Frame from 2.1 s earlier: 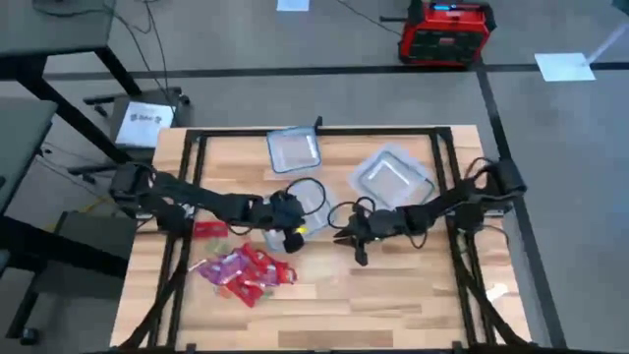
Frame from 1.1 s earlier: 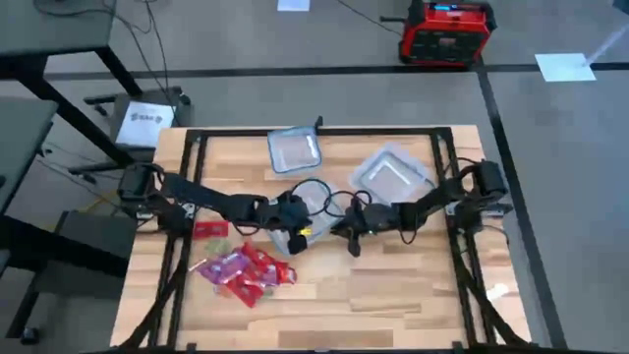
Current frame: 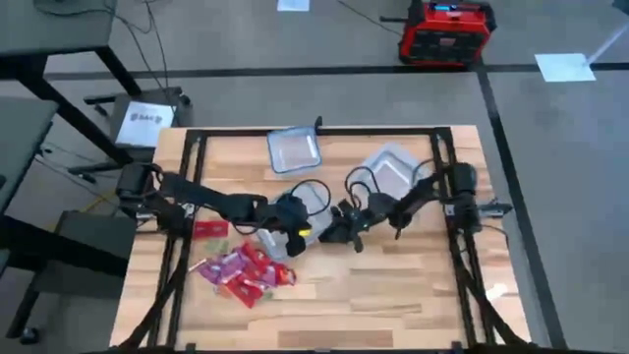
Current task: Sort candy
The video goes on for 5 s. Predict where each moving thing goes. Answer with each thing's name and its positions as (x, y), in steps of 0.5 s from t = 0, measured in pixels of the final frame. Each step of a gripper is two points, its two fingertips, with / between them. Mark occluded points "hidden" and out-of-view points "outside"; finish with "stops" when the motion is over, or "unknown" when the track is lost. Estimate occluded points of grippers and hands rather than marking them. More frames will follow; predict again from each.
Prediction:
large blue-rimmed lid: (295, 220) (297, 219) (292, 219) (281, 213) (260, 196) (254, 197) (261, 202) (270, 208) (298, 209) stops
large clear plastic container: (295, 223) (297, 222) (293, 222) (282, 216) (262, 200) (256, 201) (263, 206) (271, 211) (298, 212) stops
robot's left gripper: (304, 229)/(304, 229) (305, 229)/(305, 229) (305, 229)/(305, 229) (297, 232)/(297, 232) (288, 241)/(288, 241) (273, 208)/(273, 208) (259, 213)/(259, 213) (277, 207)/(277, 207) (297, 219)/(297, 219) stops
robot's right gripper: (320, 242)/(319, 241) (331, 250)/(330, 248) (335, 250)/(335, 247) (330, 246)/(330, 236) (312, 242)/(312, 232) (313, 239)/(313, 229) (314, 245)/(314, 234) (313, 242)/(313, 231) (320, 256)/(319, 246) (329, 239)/(330, 230) (324, 227)/(325, 218)

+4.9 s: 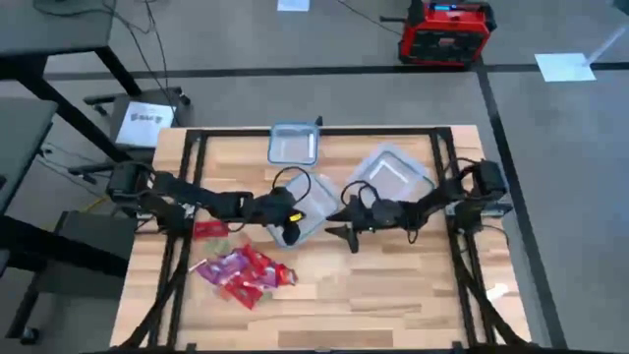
large blue-rimmed lid: (303, 209) (302, 209) (298, 211) (295, 213) (292, 215) (293, 215) (291, 215) (278, 213) (295, 212) (311, 211) (321, 210)
large clear plastic container: (303, 212) (302, 212) (299, 214) (296, 216) (293, 218) (294, 218) (292, 218) (280, 216) (296, 215) (311, 214) (321, 213)
robot's left gripper: (302, 220)/(302, 220) (300, 222)/(300, 222) (301, 226)/(301, 226) (299, 227)/(299, 227) (300, 227)/(300, 227) (303, 228)/(303, 228) (304, 227)/(304, 227) (275, 209)/(275, 209) (269, 218)/(269, 218) (293, 217)/(293, 217) (322, 216)/(322, 216)
robot's right gripper: (325, 228)/(325, 219) (335, 231)/(336, 222) (329, 228)/(329, 220) (322, 237)/(321, 229) (317, 236)/(316, 232) (320, 240)/(319, 240) (333, 258)/(332, 258) (311, 216)/(311, 216) (316, 204)/(316, 204) (338, 213)/(338, 213) (359, 252)/(360, 250)

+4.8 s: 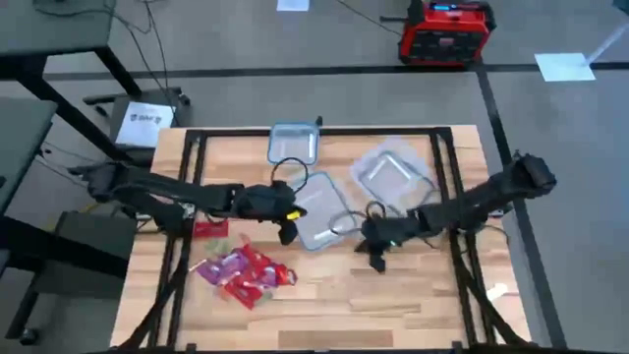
large blue-rimmed lid: (320, 210) (321, 210) (320, 209) (318, 207) (317, 207) (317, 208) (317, 208) (316, 208) (313, 208) stops
large clear plastic container: (320, 213) (321, 213) (320, 212) (318, 210) (317, 210) (317, 211) (317, 211) (316, 211) (313, 211) stops
robot's left gripper: (308, 213)/(308, 213) (328, 214)/(328, 214) (327, 216)/(327, 216) (324, 217)/(324, 217) (323, 219)/(323, 219) (326, 224)/(326, 224) (331, 229)/(331, 229) (330, 231)/(330, 231) (329, 222)/(329, 222) (290, 217)/(290, 217) (307, 228)/(307, 228)
robot's right gripper: (354, 250)/(354, 250) (349, 243)/(351, 237) (342, 240)/(342, 234) (330, 239)/(331, 234) (335, 237)/(336, 230) (335, 236)/(335, 231) (334, 233)/(334, 232) (334, 235)/(334, 235) (338, 249)/(338, 249) (328, 224)/(328, 224) (333, 191)/(333, 191)

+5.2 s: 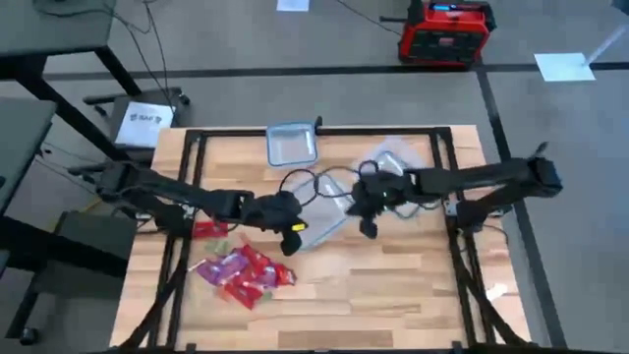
large blue-rimmed lid: (313, 210) (316, 212) (316, 216) (313, 225) (309, 232) stops
large clear plastic container: (313, 213) (316, 215) (316, 219) (313, 228) (309, 235) stops
robot's left gripper: (309, 225)/(309, 225) (325, 220)/(325, 220) (325, 230)/(325, 230) (318, 244)/(318, 244) (321, 243)/(321, 243) (320, 240)/(320, 240) (323, 241)/(323, 241) (321, 235)/(321, 235) (299, 222)/(299, 222) stops
robot's right gripper: (346, 215)/(346, 215) (358, 237)/(360, 232) (347, 230)/(348, 222) (348, 253)/(347, 243) (338, 248)/(338, 238) (338, 250)/(338, 245) (345, 259)/(344, 259) (344, 266)/(344, 266) (349, 257)/(350, 256) (344, 266)/(345, 262) (345, 268)/(345, 264)

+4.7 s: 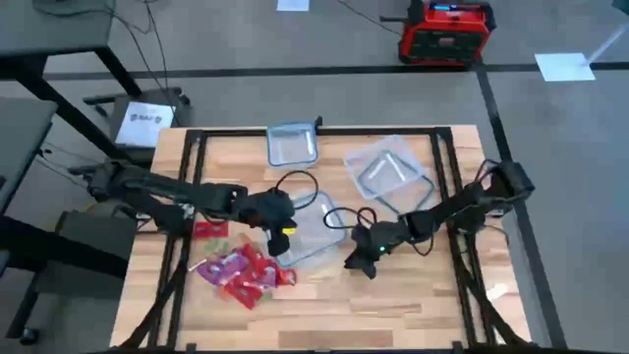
large blue-rimmed lid: (305, 229) (305, 229) (305, 229) (305, 229) (305, 229) (305, 229) (304, 229) (303, 227) (302, 223) (301, 223) (301, 191)
robot's left gripper: (298, 226)/(298, 226) (298, 226)/(298, 226) (299, 212)/(299, 212) (301, 201)/(301, 201) (298, 207)/(298, 207) (292, 221)/(292, 221) stops
robot's right gripper: (344, 267)/(345, 264) (344, 269)/(345, 265) (339, 259)/(340, 256) (339, 263)/(340, 256) (338, 264)/(341, 255) (338, 262)/(341, 252) (334, 254)/(339, 245) (325, 254)/(328, 246) (326, 249)/(327, 248) (323, 247)/(323, 247) (319, 225)/(319, 225)

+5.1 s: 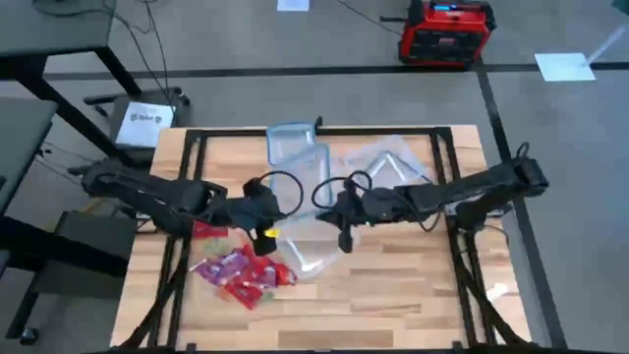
large blue-rimmed lid: (301, 183) (251, 197) (242, 201) (244, 198) (246, 195) (247, 193) (246, 194) (239, 191) (234, 187) stops
large clear plastic container: (313, 237) (313, 238) (316, 237) (313, 233) (310, 229) (310, 227) (314, 228) stops
robot's left gripper: (285, 215)/(285, 215) (261, 193)/(261, 193) (254, 188)/(254, 188) (254, 184)/(254, 184) (249, 186)/(249, 186) (258, 233)/(258, 233) (261, 240)/(261, 240) (238, 234)/(238, 234) (236, 227)/(236, 227) stops
robot's right gripper: (316, 214)/(316, 214) (280, 216)/(280, 216) (278, 193)/(278, 193) (273, 174)/(272, 172) (280, 188)/(277, 179) (333, 242)/(332, 232) (333, 252)/(333, 243) (334, 259)/(334, 250) (328, 256)/(326, 247) (327, 256)/(324, 248) (325, 249)/(324, 247)

